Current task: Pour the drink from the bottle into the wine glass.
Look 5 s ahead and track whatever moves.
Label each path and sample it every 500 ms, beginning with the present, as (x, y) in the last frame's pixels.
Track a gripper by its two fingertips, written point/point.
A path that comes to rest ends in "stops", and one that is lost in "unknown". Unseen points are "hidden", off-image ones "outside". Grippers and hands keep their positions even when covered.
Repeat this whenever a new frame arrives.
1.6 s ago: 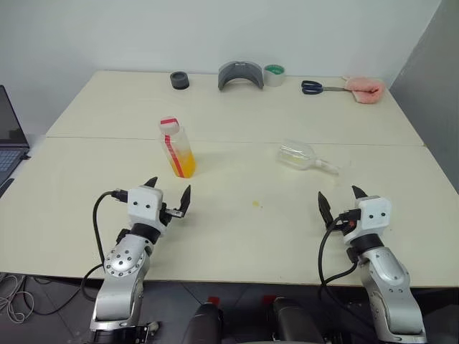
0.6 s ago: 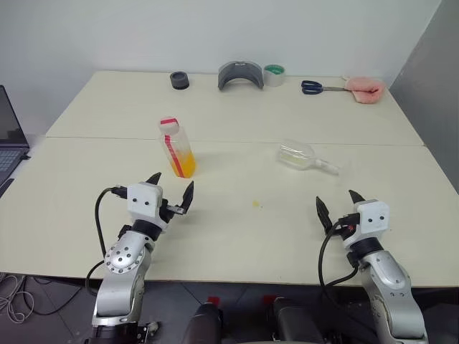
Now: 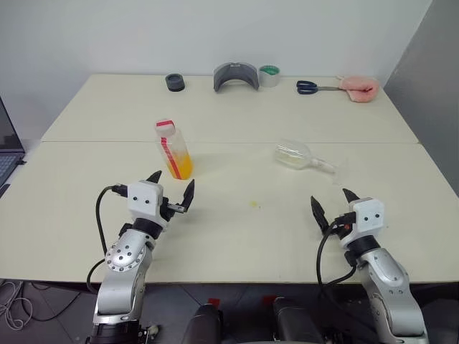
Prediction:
clear bottle of orange drink: (174, 152) (175, 151) (175, 151) (176, 150) (176, 150) (176, 150) (176, 150) (202, 161) (234, 174) (248, 180) (251, 182)
bottle cap with red stripe: (165, 128) (166, 127) (167, 126) (167, 126) (167, 126) (167, 126) (167, 126) (196, 136) (231, 149) (248, 156) (252, 159)
left gripper: (161, 171)/(194, 179) (158, 161)/(190, 168) (154, 152)/(187, 158) (154, 141)/(187, 146) (161, 135)/(194, 140) (164, 132)/(196, 135) (164, 131)/(196, 135) (197, 140)/(221, 148) (238, 152)/(253, 164) (258, 160)/(267, 175) (262, 165)/(270, 180)
right gripper: (311, 196)/(343, 188) (293, 202)/(319, 185) (275, 208)/(295, 181) (264, 208)/(280, 175) (262, 200)/(279, 169) (260, 199)/(278, 168) (261, 202)/(279, 171) (265, 193)/(284, 164) (268, 181)/(291, 153) (260, 169)/(280, 144) (252, 167)/(268, 146)

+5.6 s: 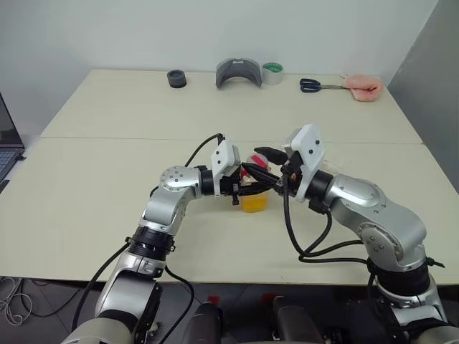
clear bottle of orange drink: (255, 185) (256, 182) (258, 178) (261, 176) (262, 176) (263, 177) (262, 175) (261, 174) (261, 175) stops
bottle cap with red stripe: (257, 163) (259, 159) (260, 154) (263, 153) (264, 154) (264, 155) (263, 153) (263, 152) (263, 152) stops
left gripper: (268, 170)/(273, 186) (270, 165)/(276, 181) (273, 160)/(280, 174) (274, 159)/(281, 173) (275, 160)/(282, 174) (275, 161)/(283, 176) (275, 158)/(282, 173) (275, 157)/(282, 171) (275, 158)/(282, 173) (275, 161)/(282, 176) (274, 163)/(281, 179)
right gripper: (242, 164)/(254, 149) (246, 170)/(261, 148) (252, 176)/(273, 145) (248, 157)/(272, 140) (250, 158)/(262, 142) (257, 168)/(266, 140) (258, 166)/(279, 133) (248, 155)/(275, 131) (248, 150)/(268, 132) (251, 155)/(261, 141) (258, 159)/(261, 145)

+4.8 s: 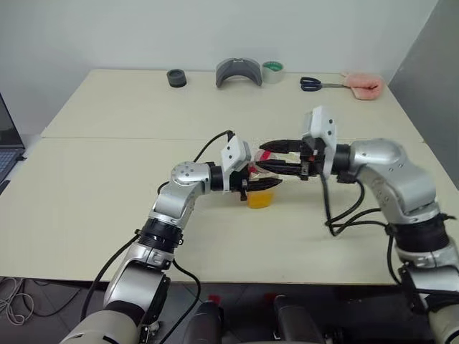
clear bottle of orange drink: (262, 179) (257, 178) (255, 176) (255, 176) (256, 176) (255, 178) (253, 180) stops
bottle cap with red stripe: (266, 157) (259, 154) (257, 152) (256, 151) (257, 152) (257, 156) (254, 156) stops
left gripper: (275, 165)/(283, 181) (272, 161)/(278, 176) (270, 160)/(276, 174) (269, 159)/(276, 174) (270, 160)/(276, 175) (270, 163)/(276, 179) (268, 166)/(273, 182) stops
right gripper: (255, 163)/(259, 147) (263, 153)/(265, 143) (251, 148)/(267, 132) (243, 149)/(263, 131) (242, 153)/(257, 135) (241, 163)/(247, 143) (238, 164)/(251, 138) (235, 166)/(254, 132) (237, 162)/(258, 130) (241, 162)/(262, 131) (245, 163)/(265, 132)

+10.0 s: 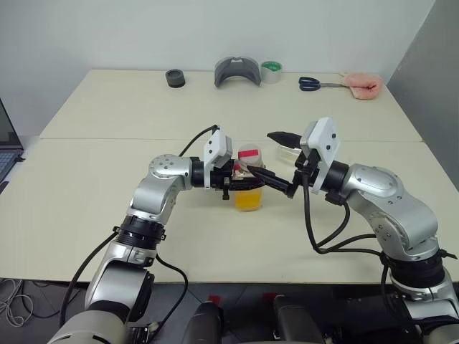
clear bottle of orange drink: (248, 181) (248, 182) (249, 183) (249, 183) (249, 183) (242, 178) (222, 166) (171, 147) (152, 143) (149, 144) (148, 144)
bottle cap with red stripe: (249, 156) (249, 158) (249, 158) (249, 160) (266, 149) (349, 211) (353, 219) (349, 222) hidden hidden hidden
left gripper: (264, 167)/(268, 183) (264, 168)/(268, 184) (264, 169)/(269, 184) (264, 169)/(269, 185) (264, 170)/(269, 186) (254, 161)/(262, 175) (229, 148)/(241, 160) (166, 127)/(185, 133) (142, 126)/(164, 131) (140, 141)/(168, 145) (140, 159)/(171, 165)
right gripper: (247, 166)/(267, 135) (244, 173)/(263, 140) (241, 166)/(255, 141) (237, 164)/(245, 147) (253, 153)/(263, 135) (336, 206)/(351, 203) (330, 204)/(358, 192) (244, 184)/(261, 154) (209, 187)/(225, 157) (210, 188)/(226, 159) (224, 191)/(242, 163)

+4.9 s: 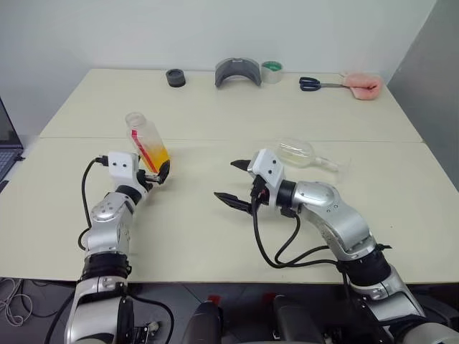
clear bottle of orange drink: (148, 144) (151, 143) (150, 144) (148, 144) (146, 145) (141, 146) (141, 148) (143, 149) (142, 150) (131, 151) (130, 151)
clear wine glass: (306, 157) (309, 157) (307, 157) (306, 156) (306, 156) (298, 130) (290, 129) (284, 136) (277, 142) (252, 143) (240, 144)
left gripper: (138, 155)/(169, 160) (148, 178)/(179, 186) (211, 176)/(230, 202) (232, 183)/(244, 215) (232, 187)/(244, 217) (221, 181)/(237, 208) (209, 183)/(225, 208) (196, 186)/(212, 210) (183, 186)/(199, 209) (167, 170)/(188, 191) (167, 157)/(189, 180)
right gripper: (214, 193)/(230, 163) (263, 183)/(288, 160) (294, 175)/(313, 156) (309, 171)/(320, 149) (313, 165)/(317, 152) (300, 140)/(305, 135) (289, 140)/(295, 137) (280, 147)/(286, 145) (271, 152)/(278, 150) (244, 154)/(253, 152) (232, 155)/(241, 153)

